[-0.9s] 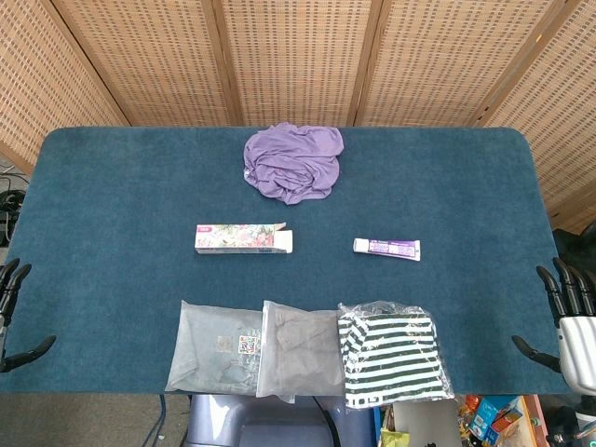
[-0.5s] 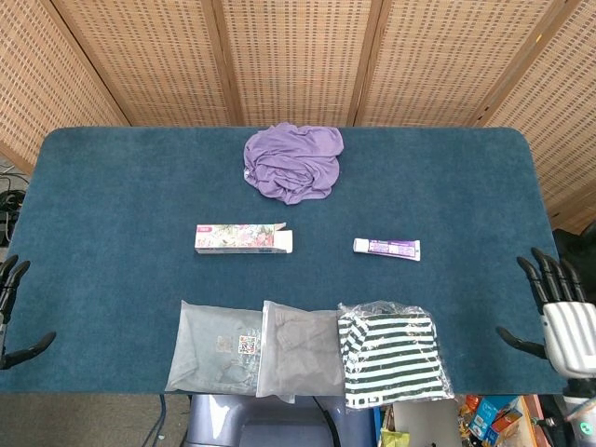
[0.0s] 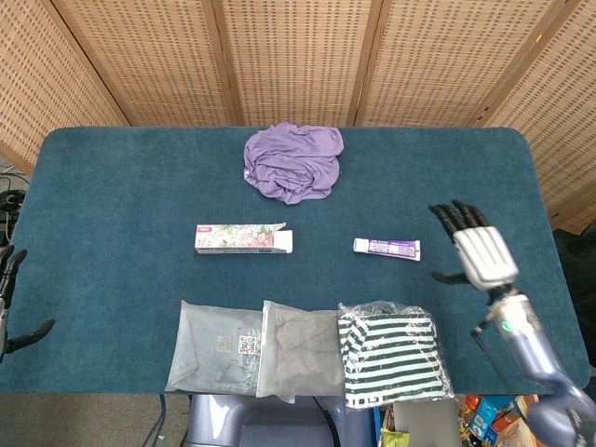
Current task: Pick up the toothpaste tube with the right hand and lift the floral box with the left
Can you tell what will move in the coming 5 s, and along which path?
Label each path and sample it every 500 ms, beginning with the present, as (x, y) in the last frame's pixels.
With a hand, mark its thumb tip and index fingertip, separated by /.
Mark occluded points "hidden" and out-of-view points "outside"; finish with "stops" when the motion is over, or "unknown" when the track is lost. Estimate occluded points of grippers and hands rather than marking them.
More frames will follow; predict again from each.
purple and white toothpaste tube: (387, 249) (387, 249) (387, 249) (387, 249) (389, 248) (393, 243) (407, 237) (410, 239) (412, 240) (415, 239) (422, 230)
floral cardboard box: (243, 238) (243, 238) (243, 238) (243, 238) (243, 238) (243, 238) (243, 238) (243, 238) (244, 236) (247, 228) (258, 227)
left robot hand: (53, 321)/(25, 250) (53, 311)/(26, 242) (53, 309)/(27, 241) (54, 309)/(29, 241) (56, 309)/(33, 241) (72, 295)/(55, 226) (140, 259)/(148, 196) (199, 252)/(217, 195) (225, 255)/(240, 207) (232, 253)/(240, 211) (244, 253)/(249, 208)
right robot hand: (432, 274)/(429, 207) (378, 262)/(373, 223) (377, 263)/(371, 230) (385, 261)/(379, 236) (394, 257)/(389, 237) (398, 254)/(395, 234) (410, 249)/(409, 228) (413, 249)/(412, 229) (414, 249)/(413, 230) (417, 248)/(416, 228) (425, 239)/(420, 217)

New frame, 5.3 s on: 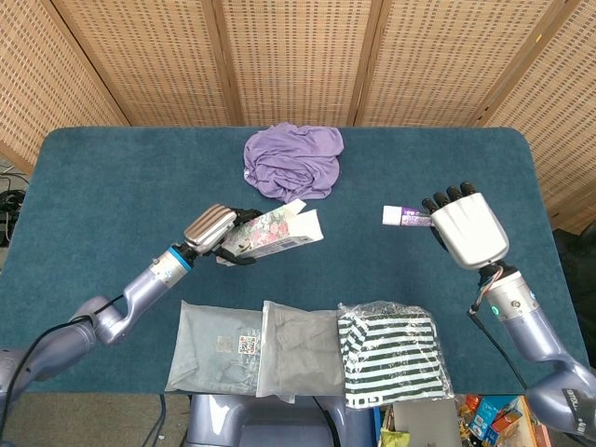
purple and white toothpaste tube: (428, 219) (414, 215) (403, 212) (399, 210) (394, 214) (392, 215) (384, 218) hidden hidden hidden hidden
floral cardboard box: (268, 235) (292, 237) (308, 233) (318, 234) (325, 234) (330, 234) (334, 234) (332, 233) (300, 225) (251, 231) (238, 252)
left robot hand: (254, 261)/(262, 214) (276, 262)/(290, 218) (297, 261)/(301, 213) (308, 263)/(311, 215) (315, 263)/(318, 214) (320, 262)/(324, 214) (325, 263)/(329, 214) (323, 261)/(326, 212) (288, 250)/(296, 204) (235, 253)/(250, 210) (216, 274)/(240, 229)
right robot hand: (433, 228)/(425, 204) (413, 226)/(400, 204) (399, 223)/(385, 204) (392, 221)/(379, 202) (386, 225)/(373, 207) (382, 226)/(368, 210) (373, 230)/(351, 200) (392, 223)/(362, 168) (442, 212)/(418, 146) (477, 230)/(466, 161) (474, 254)/(470, 188)

